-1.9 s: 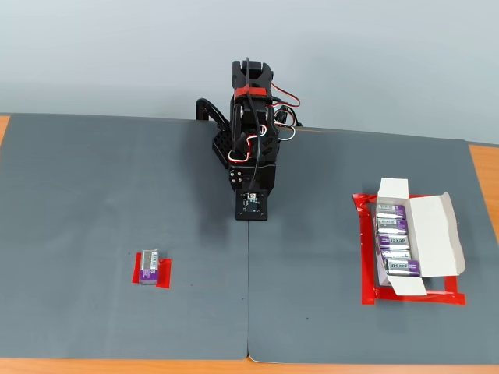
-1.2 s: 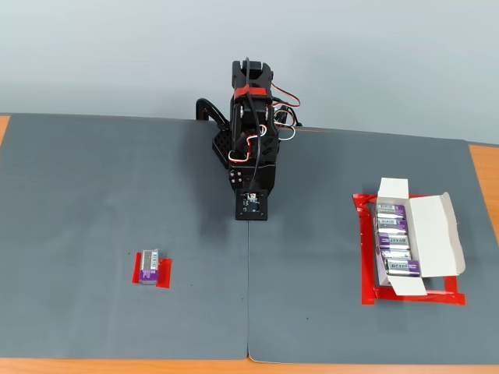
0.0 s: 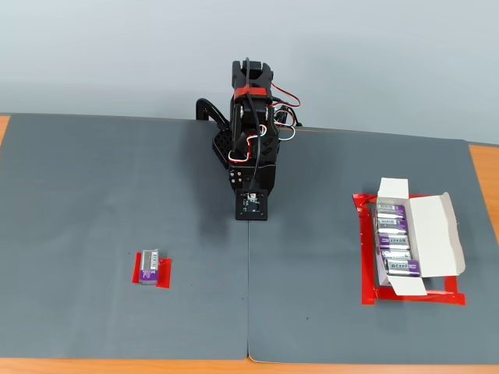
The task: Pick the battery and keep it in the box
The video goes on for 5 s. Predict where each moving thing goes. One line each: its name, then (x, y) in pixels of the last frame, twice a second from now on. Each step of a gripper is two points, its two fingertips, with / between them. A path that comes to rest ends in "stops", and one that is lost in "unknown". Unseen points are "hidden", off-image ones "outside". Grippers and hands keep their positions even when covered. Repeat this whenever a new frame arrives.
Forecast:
gripper: (249, 219)/(249, 219) (253, 219)/(253, 219) (252, 218)/(251, 218) (208, 225)/(208, 225) (156, 234)/(156, 234) (150, 252)/(149, 252) (146, 263)/(146, 263) (153, 265)/(140, 263) (162, 266)/(141, 263) (162, 264)/(141, 260) (160, 268)/(140, 264)

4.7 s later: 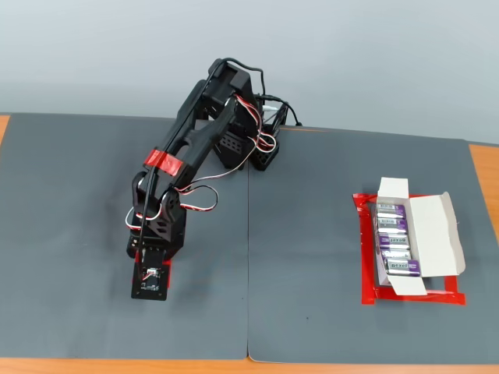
purple and silver 9V battery: hidden hidden hidden hidden hidden hidden (226, 258) (331, 256) (357, 247) (383, 239) (396, 236)
gripper: (163, 264)/(142, 260) (158, 271)/(137, 267) (159, 273)/(138, 269) (159, 273)/(149, 271) (158, 272)/(148, 270) (161, 260)/(150, 257) (228, 271)/(216, 271) (329, 260)/(321, 265) (379, 231)/(376, 239) (402, 234)/(399, 241) (402, 237)/(400, 245)

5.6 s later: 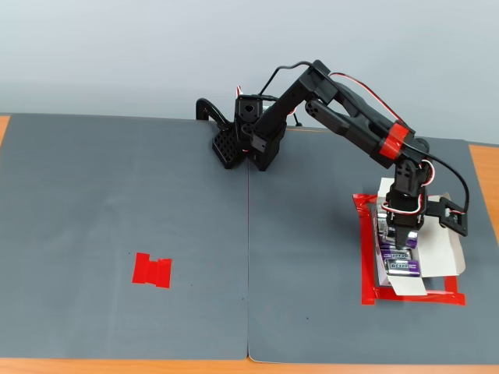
gripper: (404, 236)/(403, 243) (404, 236)/(401, 254) (412, 232)/(412, 236) (404, 229)/(404, 229) (324, 226)/(324, 226) (267, 216)/(267, 216) (259, 218)/(259, 218) (257, 225)/(257, 225) (254, 226)/(254, 226) (253, 219)/(253, 219) (253, 219)/(253, 219)

